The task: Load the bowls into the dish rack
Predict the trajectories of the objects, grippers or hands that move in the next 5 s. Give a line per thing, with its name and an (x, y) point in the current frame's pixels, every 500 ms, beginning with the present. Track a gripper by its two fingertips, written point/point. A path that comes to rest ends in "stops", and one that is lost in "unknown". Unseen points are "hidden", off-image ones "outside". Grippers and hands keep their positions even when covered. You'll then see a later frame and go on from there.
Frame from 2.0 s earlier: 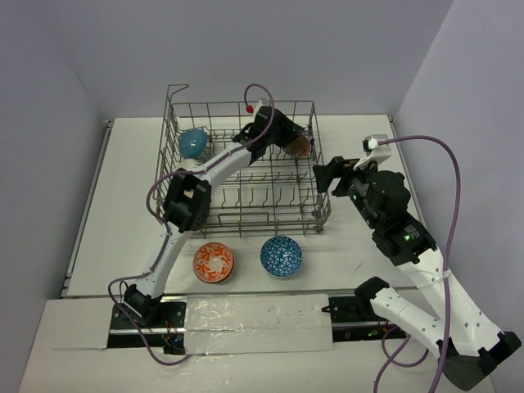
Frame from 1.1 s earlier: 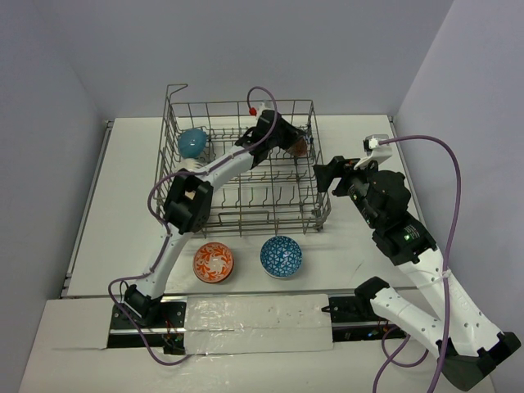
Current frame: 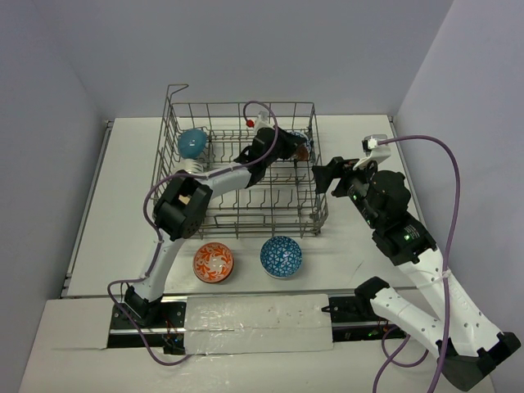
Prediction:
blue and white zigzag bowl: (298, 146) (298, 143) (298, 139) (298, 132) (300, 126) (288, 120) (265, 129) (263, 145) (265, 153) (266, 158) (266, 160)
robot's left gripper: (304, 139)/(305, 138) (303, 141)/(303, 141) (304, 134)/(304, 134) (304, 138)/(304, 138) (304, 125)/(304, 125) (294, 117)/(294, 117) (265, 122)/(265, 121) (264, 143)/(264, 143) (263, 155)/(263, 155) (266, 158)/(266, 158) (267, 159)/(267, 159)
robot's right gripper: (313, 165)/(338, 163) (311, 166)/(336, 164) (308, 167)/(333, 165) (309, 166)/(334, 164) (311, 166)/(336, 164) (313, 165)/(338, 163) (307, 163)/(332, 163) (297, 150)/(321, 151) (290, 146)/(313, 147) (286, 143)/(309, 143) (278, 147)/(302, 146)

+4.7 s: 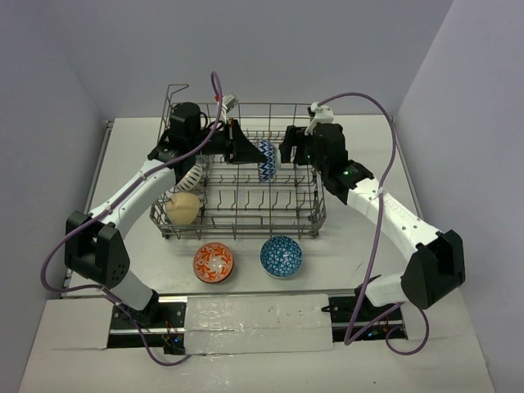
blue and white zigzag bowl: (267, 160) (266, 161) (265, 161) (265, 161) (263, 161) (252, 154) (237, 144) (237, 139) (241, 137) stops
robot's left gripper: (267, 159)/(267, 158) (267, 159)/(267, 159) (266, 158)/(266, 158) (266, 158)/(266, 158) (264, 158)/(265, 157) (263, 159)/(264, 159) (239, 142)/(239, 141) (239, 131)/(239, 131) stops
robot's right gripper: (280, 146)/(303, 145) (278, 148)/(301, 146) (276, 153)/(300, 152) (276, 154)/(299, 153) (274, 158)/(297, 157) (274, 159)/(297, 157) (279, 159)/(304, 155) (284, 164)/(308, 160) (284, 164)/(309, 160) (292, 169)/(316, 167) (301, 166)/(326, 165)

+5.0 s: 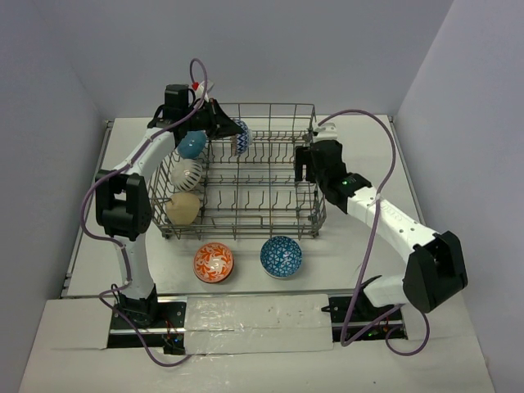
robot's right gripper: (300, 167)/(325, 165) (311, 174)/(325, 173) (320, 174)/(321, 174) stops

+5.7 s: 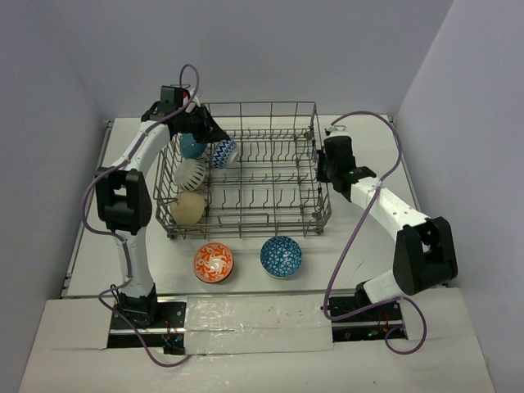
blue and white zigzag bowl: (225, 153) (223, 151) (224, 144) (227, 133) (231, 128) (229, 128) (224, 130) (222, 132) (221, 134) (215, 140) (210, 145)
robot's left gripper: (228, 137)/(228, 137) (224, 136)/(225, 136) (223, 125)/(223, 125) (224, 114)/(224, 114) (227, 112)/(227, 112) (224, 114)/(224, 113) (220, 116)/(220, 116) (218, 118)/(218, 117) (216, 117)/(216, 117) (208, 117)/(209, 115) (207, 115)/(207, 115)

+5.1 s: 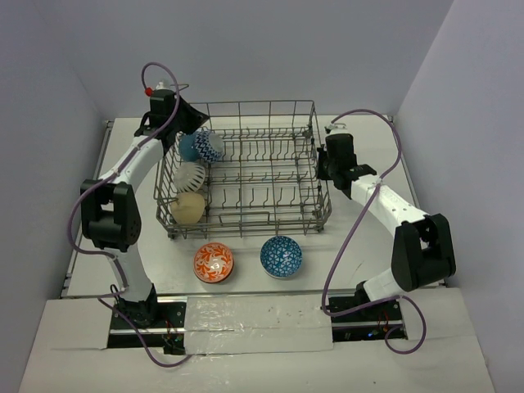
blue and white zigzag bowl: (209, 147) (208, 147) (207, 147) (196, 147) stops
wire dish rack: (243, 170) (242, 171) (241, 171) (226, 173) stops
plain teal bowl: (192, 147) (192, 148) (191, 151) (181, 150) stops
white striped bowl: (189, 176) (188, 177) (188, 178) (175, 177) (172, 177) (172, 177) (172, 177) (172, 177) (172, 177) (173, 177) (177, 176)
cream bowl: (187, 208) (186, 208) (185, 208) (170, 208) (166, 208) (166, 208) (166, 208) (166, 208) (166, 208) (168, 208) (171, 207)
robot's left gripper: (207, 116)/(207, 116) (207, 121)/(208, 120) (205, 122)/(206, 121) (186, 127)/(188, 126) (167, 129)/(169, 127) (154, 130)/(156, 129) (149, 134)/(150, 132) (136, 126)/(139, 124) (137, 135)/(141, 131) (145, 132)/(145, 132) (148, 132)/(149, 131)
robot's right gripper: (321, 169)/(321, 169) (321, 169)/(321, 169) (317, 171)/(319, 171) (297, 174)/(308, 172) (327, 143)/(343, 144) (303, 121)/(322, 120) (258, 126)/(274, 120) (238, 140)/(253, 132) (233, 148)/(248, 139) (232, 148)/(247, 140) (222, 143)/(236, 135)

